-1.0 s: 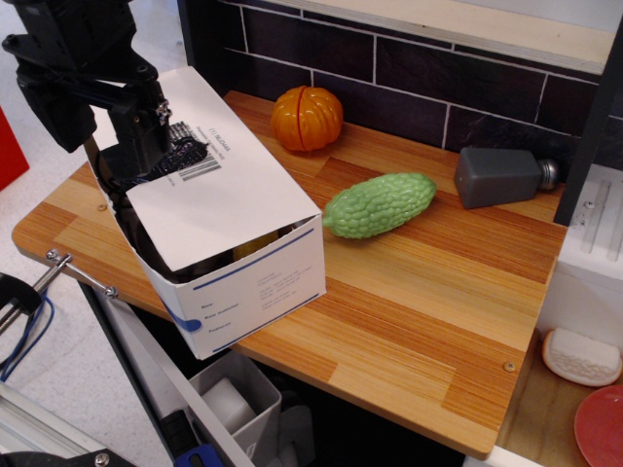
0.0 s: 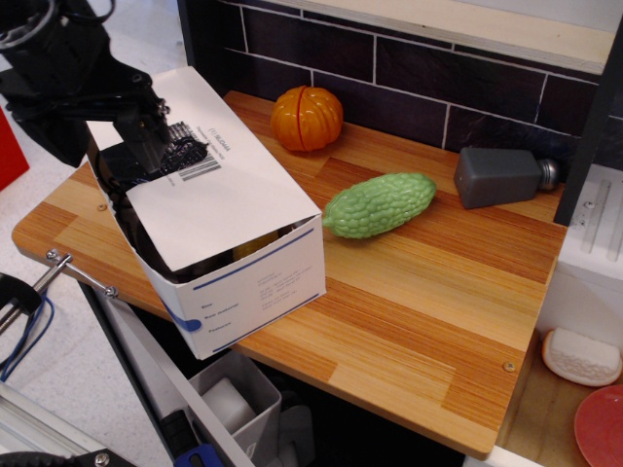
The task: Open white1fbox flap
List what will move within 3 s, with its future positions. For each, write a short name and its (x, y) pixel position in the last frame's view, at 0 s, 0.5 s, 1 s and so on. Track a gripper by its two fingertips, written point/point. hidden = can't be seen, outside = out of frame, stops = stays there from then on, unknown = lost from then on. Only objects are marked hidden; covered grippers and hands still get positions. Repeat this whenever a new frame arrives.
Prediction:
white cardboard box flap: (199, 165) (199, 165) (199, 165) (200, 159) (204, 142) (239, 118) (274, 94)
black robot gripper: (75, 164)/(153, 169) (87, 180)/(165, 174) (100, 203)/(175, 191) (108, 194)/(181, 180) (122, 161)/(195, 155) (175, 104)/(250, 103) (228, 47)/(305, 51)

